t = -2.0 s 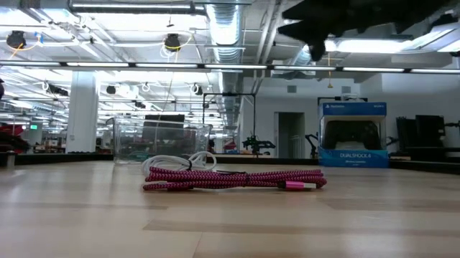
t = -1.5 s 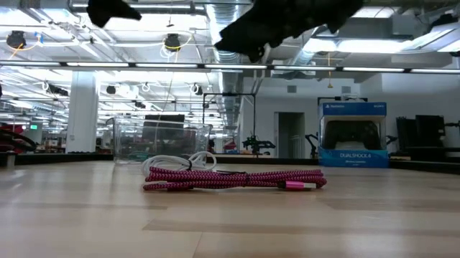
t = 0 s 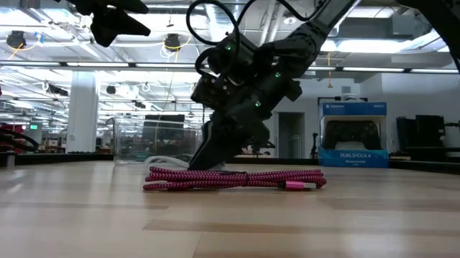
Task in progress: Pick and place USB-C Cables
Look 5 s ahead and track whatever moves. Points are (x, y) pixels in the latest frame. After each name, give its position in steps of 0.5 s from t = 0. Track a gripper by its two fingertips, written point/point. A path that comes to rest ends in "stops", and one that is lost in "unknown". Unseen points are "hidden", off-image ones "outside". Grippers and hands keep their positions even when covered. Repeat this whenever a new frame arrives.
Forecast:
white coiled cable: (183, 165) (184, 137) (246, 55) (300, 26) (311, 21) (310, 21) (297, 23) (273, 31) (259, 37) (258, 36) (255, 34)
robot's left gripper: (149, 31)/(147, 13) (150, 32)/(149, 15) (151, 32)/(151, 16) (161, 11)/outside outside (230, 11)/outside (258, 27)/(260, 11) (259, 27)/(260, 11) (260, 25)/(260, 15) (260, 20)/(260, 19) (256, 21)/(256, 21)
robot's right gripper: (206, 181)/(205, 180) (193, 152)/(193, 152) (232, 50)/(232, 51) (291, 19)/(291, 21) (300, 11)/(300, 13) (298, 12)/(298, 14) (295, 9)/(294, 11) (256, 25)/(256, 27) (248, 27)/(248, 29) (248, 28)/(248, 31) (248, 26)/(248, 35)

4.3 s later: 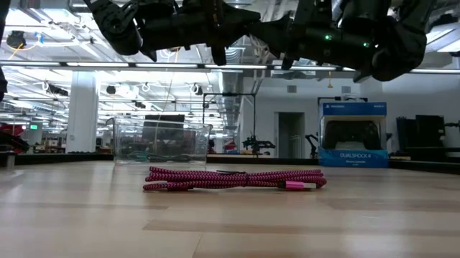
white coiled cable: (259, 37) (256, 35) (233, 44) (196, 60) (171, 83) (164, 118) (158, 132) (153, 140) stops
robot's left gripper: (260, 21)/(260, 17) (260, 22)/(260, 21) (245, 25)/(245, 25) (200, 49)/(200, 49) (181, 80)/(181, 80) (177, 114)/(177, 114) (169, 129)/(169, 129) (166, 141)/(166, 141) (163, 147)/(163, 147) stops
robot's right gripper: (248, 27)/(248, 29) (247, 29)/(248, 34) (248, 23)/(248, 37) (251, 30)/(251, 44) (271, 49)/(268, 63) (273, 56)/(270, 70) (274, 61)/(272, 75) stops

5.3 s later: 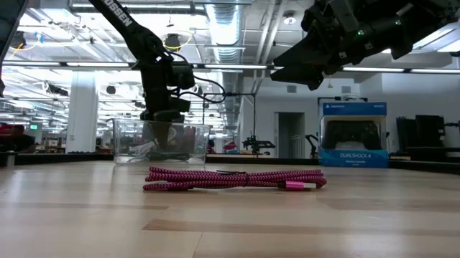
white coiled cable: (152, 144) (152, 145) (152, 149) (152, 153) stops
robot's left gripper: (162, 149)/(163, 150) (162, 149)/(163, 150) (162, 149)/(164, 150) (164, 145)/(167, 146) (161, 142)/(163, 143) (174, 110)/(176, 111) (196, 7)/(198, 3) outside (146, 34)/(144, 23) (147, 58)/(147, 49) (153, 68)/(153, 60)
robot's right gripper: (275, 64)/(273, 78) (276, 65)/(273, 78) (276, 65)/(273, 78) (276, 65)/(273, 78) (276, 64)/(273, 78) (280, 72)/(277, 85) (301, 81)/(292, 95) (312, 64)/(300, 79) (301, 104)/(291, 113) (294, 175)/(277, 175) (296, 186)/(288, 186)

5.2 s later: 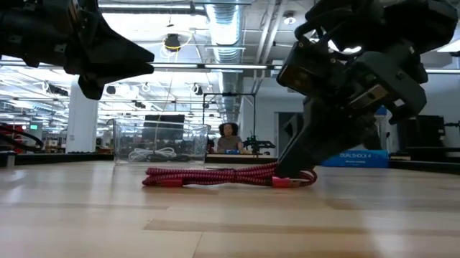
pink braided cable: (230, 176) (269, 170) (289, 170) (283, 169) (283, 169) (284, 168) (287, 94) (294, 17) (324, 9) (305, 10) (273, 15)
robot's left gripper: (153, 68)/(153, 60) (153, 69)/(153, 61) (152, 71)/(153, 63) (153, 71)/(153, 63) (153, 72)/(154, 64) (153, 72)/(154, 65) (156, 72)/(157, 64) (172, 49)/(173, 40) (173, 30)/(173, 21) (203, 16)/(204, 7) (229, 17)/(230, 9)
robot's right gripper: (290, 184)/(288, 184) (302, 174)/(302, 174) (327, 183)/(326, 183) (302, 162)/(302, 161) (283, 172)/(283, 168) (288, 179)/(288, 179) (281, 119)/(281, 119) (288, 11)/(288, 11) (320, 0)/(320, 1) (300, 9)/(300, 10) (265, 3)/(265, 4)

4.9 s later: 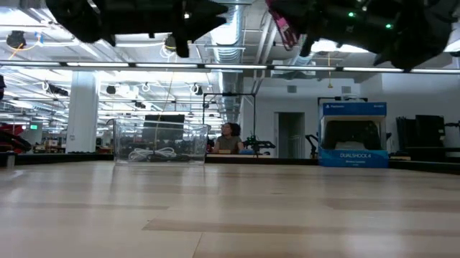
pink braided cable: (279, 14) (248, 20) (254, 9) (253, 14) (245, 21) (242, 24) (227, 33) (197, 47) (179, 72) (170, 116) (164, 142)
robot's left gripper: (225, 20)/(227, 12) (234, 13)/(234, 4) (240, 6)/outside (241, 5)/outside (248, 2)/outside (247, 0)/outside (235, 13)/(235, 13) (210, 32)/(210, 32) (186, 63)/(186, 63) (180, 117)/(180, 117) (173, 145)/(173, 145)
robot's right gripper: (273, 6)/(273, 8) (242, 9)/(242, 11) outside (249, 2)/(248, 4) (240, 6)/(240, 9) (240, 6)/(240, 9) (262, 2)/(260, 10) (321, 15)/(318, 23) (334, 31)/(331, 39) (327, 59)/(324, 65) (324, 79)/(321, 84)

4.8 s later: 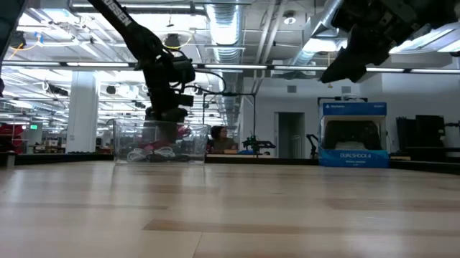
pink braided cable: (164, 141) (163, 142) (163, 144) (163, 148) stops
robot's left gripper: (173, 141)/(173, 141) (170, 147)/(170, 147) (169, 147)/(170, 148) (170, 142)/(173, 144) (184, 97)/(188, 97) (177, 2)/outside (148, 35)/(149, 28) (130, 80)/(132, 73) (129, 77)/(129, 70) stops
robot's right gripper: (325, 75)/(323, 80) (323, 79)/(320, 84) (323, 79)/(320, 84) (322, 76)/(319, 82) (328, 6)/(324, 15) outside (384, 4)/(377, 14) (375, 38)/(369, 46) (371, 59)/(364, 66) stops

